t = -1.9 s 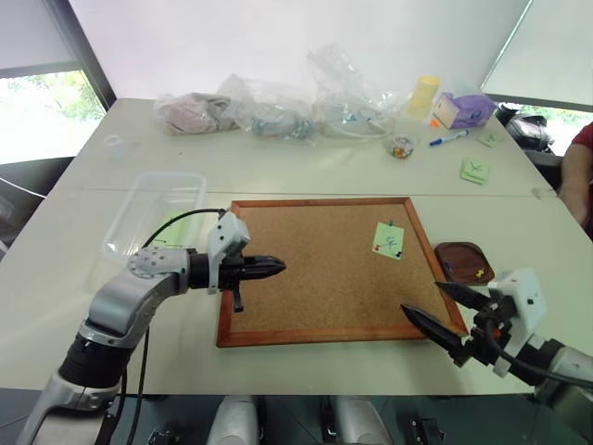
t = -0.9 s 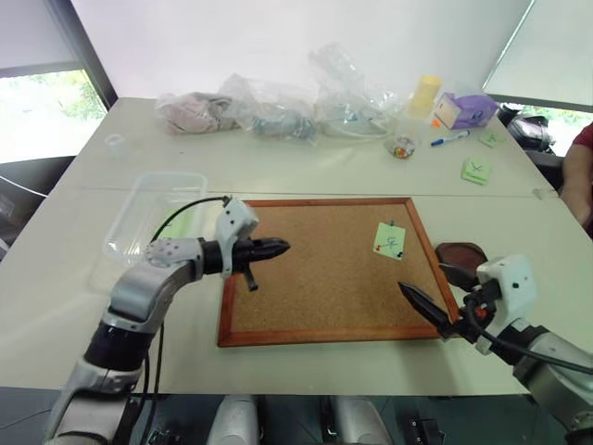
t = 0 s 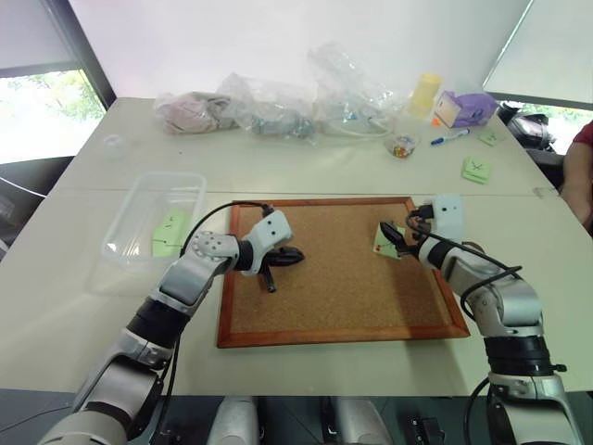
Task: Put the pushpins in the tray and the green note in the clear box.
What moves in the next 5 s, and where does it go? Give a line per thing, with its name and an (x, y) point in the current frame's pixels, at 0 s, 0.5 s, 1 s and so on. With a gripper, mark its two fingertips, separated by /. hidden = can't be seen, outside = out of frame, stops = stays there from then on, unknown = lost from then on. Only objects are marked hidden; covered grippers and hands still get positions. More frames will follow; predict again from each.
grey pushpin: (391, 223) (391, 223) (391, 222) (420, 202) (466, 232) (467, 249) hidden hidden hidden hidden hidden
dark blue pushpin: (399, 254) (399, 254) (399, 254) (399, 254) (399, 254) (399, 254) (399, 254) hidden (399, 254) (403, 253) (421, 247)
right gripper: (380, 222)/(413, 214) (383, 220)/(404, 217) (388, 221)/(393, 220) (418, 201)/(422, 200) (463, 231)/(467, 229) (465, 248)/(469, 246) (454, 241)/(474, 242) (380, 245)/(420, 240) (380, 258)/(412, 254) (400, 253)/(405, 252) (419, 247)/(423, 246)

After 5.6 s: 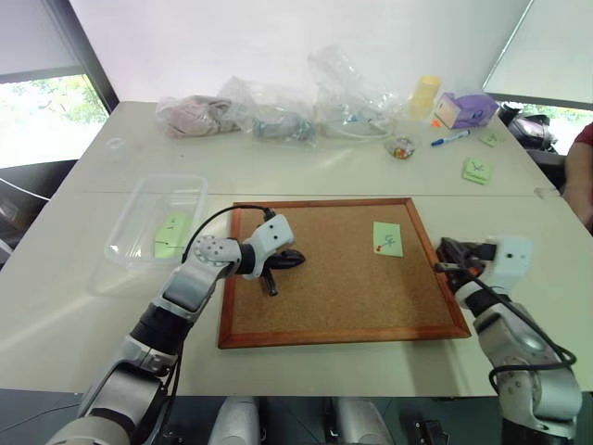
green paper note: (387, 239) (387, 239) (387, 239) (387, 239) (387, 239) (387, 239) (387, 239) (387, 240) (399, 222) (411, 210) (399, 195)
dark blue pushpin: (443, 240) (455, 249) (459, 258) hidden hidden (462, 267) (462, 267) (462, 267) (461, 267) hidden hidden
red pushpin: (378, 248) (378, 248) (378, 248) (378, 248) (378, 248) (378, 248) (378, 248) (378, 248) (388, 230) hidden hidden
left gripper: (307, 261)/(305, 257) (307, 261)/(305, 257) (307, 261)/(305, 257) (306, 261)/(305, 257) (306, 261)/(304, 257) (306, 261)/(304, 257) (306, 261)/(304, 258) (306, 261)/(304, 258) (304, 261)/(302, 258) (347, 174)/(324, 163) (396, 176)/(385, 180)
right gripper: (441, 239)/(445, 238) (453, 248)/(457, 247) (457, 256)/(461, 255) (451, 246)/(480, 247) (439, 226)/(482, 230) (360, 246)/(395, 239) (361, 246)/(387, 241) (375, 245)/(379, 244) (385, 228)/(389, 226) (397, 216)/(400, 214) (384, 206)/(387, 203)

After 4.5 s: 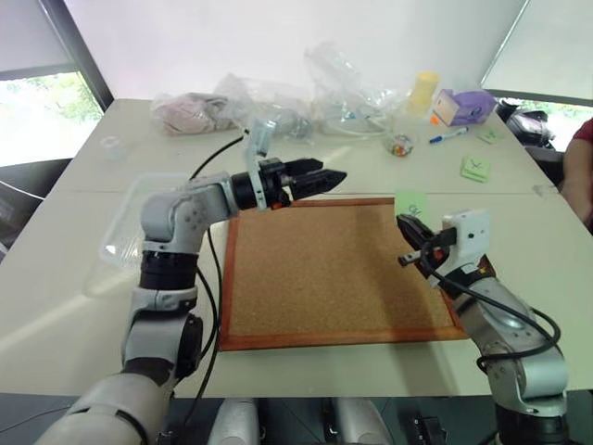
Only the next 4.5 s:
green paper note: (411, 210) (399, 195) (394, 194) (373, 215) (360, 218) (356, 227) (353, 230) (347, 227) (275, 214) (149, 198)
left gripper: (347, 174)/(324, 163) (396, 176)/(385, 180) (408, 184)/(405, 185) (384, 209)/(381, 210) (373, 211)/(370, 212) (368, 220)/(365, 222) (365, 223)/(362, 224) (359, 220)/(356, 221) (286, 208)/(284, 210) (160, 193)/(158, 195)
right gripper: (397, 216)/(400, 214) (384, 206)/(387, 203) (376, 207)/(380, 204) (382, 204)/(385, 201) (457, 222)/(461, 220) (455, 258)/(459, 256) (455, 251)/(459, 249) (460, 239)/(465, 237) (404, 248)/(417, 236) (296, 264)/(323, 234)

